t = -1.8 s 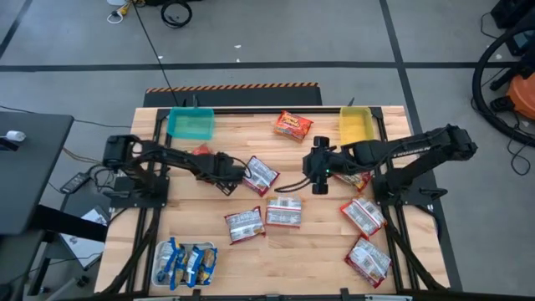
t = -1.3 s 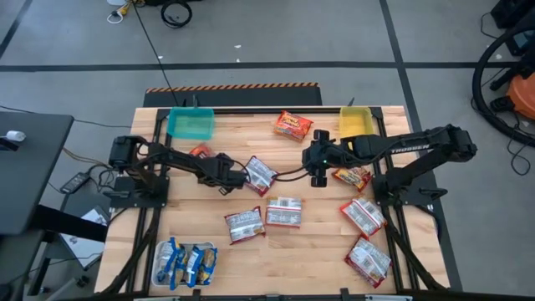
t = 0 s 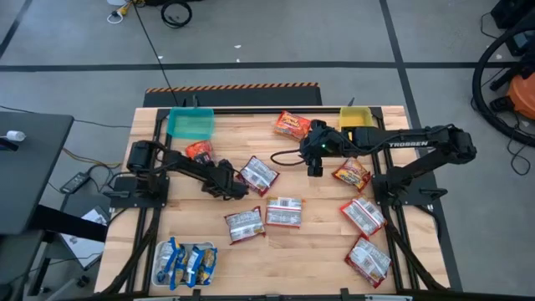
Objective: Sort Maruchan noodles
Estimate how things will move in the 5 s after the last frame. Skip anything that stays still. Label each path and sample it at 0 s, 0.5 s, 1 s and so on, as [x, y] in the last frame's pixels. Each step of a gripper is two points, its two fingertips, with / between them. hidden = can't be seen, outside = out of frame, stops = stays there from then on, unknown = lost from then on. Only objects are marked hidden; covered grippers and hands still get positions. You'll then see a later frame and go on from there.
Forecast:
teal plastic bin: [191, 123] [191, 123] [191, 123] [192, 123] [194, 124] [203, 123] stops
orange noodle packet: [201, 156] [196, 135] [195, 118] [202, 118] [209, 119] [213, 119] stops
orange noodle packet: [293, 125] [293, 125] [293, 125] [293, 125] [293, 125] [293, 125] [293, 125] [292, 125] [290, 124] [282, 126] [274, 141]
robot's left gripper: [207, 165]/[209, 170] [214, 158]/[214, 159] [191, 107]/[191, 107] [194, 110]/[194, 110] [212, 110]/[212, 110] [208, 110]/[210, 110] [205, 109]/[208, 109] [206, 114]/[208, 116] [192, 115]/[194, 118] [192, 110]/[194, 113] [239, 128]/[240, 134]
robot's right gripper: [299, 155]/[300, 142] [295, 157]/[297, 144] [292, 161]/[295, 149] [292, 162]/[296, 151] [292, 161]/[296, 151] [292, 161]/[296, 151] [293, 154]/[298, 143] [301, 141]/[301, 130] [307, 138]/[304, 128] [294, 136]/[294, 135] [285, 144]/[285, 144]

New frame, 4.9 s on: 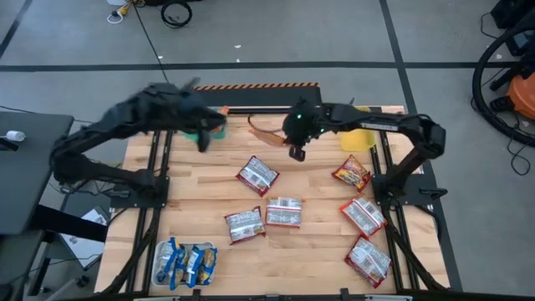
orange noodle packet: [272, 137] [282, 158] [286, 168] [278, 165] [240, 145] [201, 126] [179, 112] [180, 107] [181, 104] [186, 109] [186, 114]
robot's left gripper: [227, 118]/[228, 122] [277, 148]/[277, 165] [288, 158]/[285, 176] [281, 163]/[280, 170] [227, 120]/[232, 126] [176, 117]/[183, 117] [188, 105]/[195, 105] [181, 102]/[187, 101] [178, 102]/[184, 102] [186, 106]/[192, 106] [182, 106]/[190, 105]
robot's right gripper: [285, 142]/[285, 142] [291, 162]/[291, 161] [289, 172]/[289, 172] [283, 162]/[284, 160] [300, 117]/[301, 113] [300, 127]/[301, 123] [290, 144]/[292, 140] [290, 149]/[292, 145] [291, 149]/[292, 145] [291, 150]/[292, 146] [292, 155]/[293, 151]

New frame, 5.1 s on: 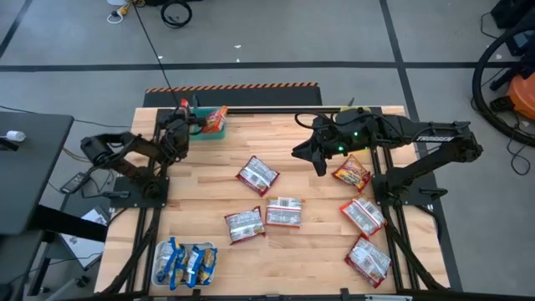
orange noodle packet: [214, 120] hidden hidden hidden hidden [191, 120] stops
robot's left gripper: [180, 105]/[189, 104] [173, 100]/[184, 102] [207, 111]/[217, 115] [214, 118]/[227, 124] [211, 119]/[222, 124] [198, 117]/[202, 117] [188, 112]/[193, 112] [186, 111]/[188, 111] [183, 116]/[187, 116] [175, 118]/[179, 119] [198, 126]/[200, 127]
robot's right gripper: [292, 155]/[293, 151] [292, 155]/[293, 151] [292, 144]/[294, 140] [292, 138]/[294, 135] [292, 140]/[294, 136] [292, 140]/[295, 137] [296, 147]/[298, 143] [297, 158]/[299, 154] [297, 157]/[299, 153] [297, 155]/[299, 151] [303, 159]/[305, 154]

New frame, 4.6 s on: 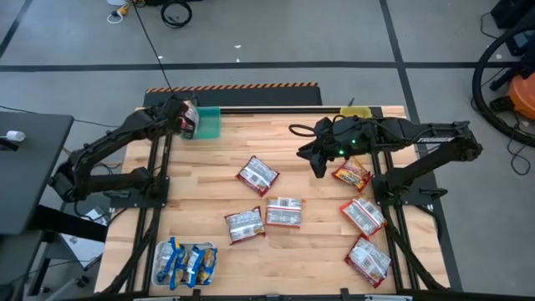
orange noodle packet: [363, 216] [363, 216] [363, 216] [364, 215] [358, 215] [328, 211] [302, 201] [282, 188] [264, 166] [226, 137] [195, 113]
robot's left gripper: [174, 122]/[176, 122] [207, 133]/[208, 134] [222, 172]/[222, 173] [221, 181]/[221, 183] [223, 174]/[223, 176] [227, 160]/[228, 167] [275, 178]/[270, 199] [287, 181]/[281, 198] [263, 156]/[261, 164] [204, 100]/[211, 102] [197, 113]/[203, 113]
robot's right gripper: [297, 155]/[299, 151] [311, 166]/[313, 162] [345, 205]/[349, 200] [348, 221]/[357, 212] [347, 212]/[350, 210] [310, 201]/[310, 201] [292, 200]/[292, 200] [282, 185]/[282, 185] [280, 158]/[278, 153] [304, 145]/[305, 137] [298, 167]/[300, 160]

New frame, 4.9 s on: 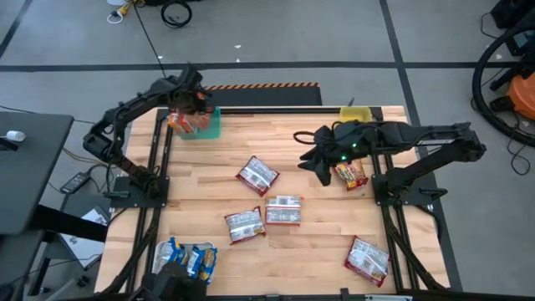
orange noodle packet: [186, 118] [183, 117] [179, 117] [175, 116] stops
orange noodle packet: [283, 210] [283, 210] [283, 210] [283, 210] [283, 210] [283, 210] [260, 205] [245, 201] [244, 201] [243, 206] [238, 203]
dark red noodle packet: [245, 225] [245, 225] [245, 225] [245, 225] [245, 225] [245, 225] [231, 228] [222, 230] stops
robot's left gripper: [199, 111]/[205, 111] [188, 116]/[196, 116] [181, 115]/[191, 116] [195, 109]/[205, 113] [226, 182]/[227, 194] [222, 228]/[223, 240] [219, 217]/[222, 229] [255, 197]/[261, 207] [256, 197]/[267, 205] [251, 195]/[261, 200] [254, 207]/[263, 212]
robot's right gripper: [298, 166]/[300, 159] [298, 169]/[300, 163] [299, 178]/[301, 171] [302, 170]/[304, 163] [302, 204]/[305, 195] [312, 219]/[310, 208] [274, 212]/[276, 200] [295, 203]/[300, 191] [308, 215]/[312, 203] [312, 224]/[314, 212] [312, 225]/[314, 212]

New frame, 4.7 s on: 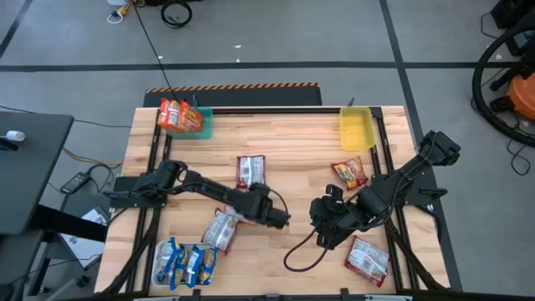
orange noodle packet: [242, 209] [236, 199] [230, 188] [224, 178] [198, 124] [196, 117] stops
robot's left gripper: [250, 201]/[259, 205] [251, 211]/[260, 215] [242, 203]/[246, 206] [235, 181]/[236, 181] [199, 106]/[200, 106] [202, 109]/[202, 109] [206, 108]/[206, 108] [210, 110]/[210, 109] [190, 117]/[190, 117] [185, 113]/[192, 115] [184, 102]/[191, 106]
robot's right gripper: [312, 224]/[314, 212] [312, 225]/[314, 212] [313, 228]/[316, 216] [311, 226]/[314, 213] [306, 224]/[309, 212] [304, 219]/[308, 207] [301, 212]/[306, 201] [300, 213]/[305, 202] [299, 211]/[304, 200] [292, 206]/[296, 194] [265, 194]/[266, 181]

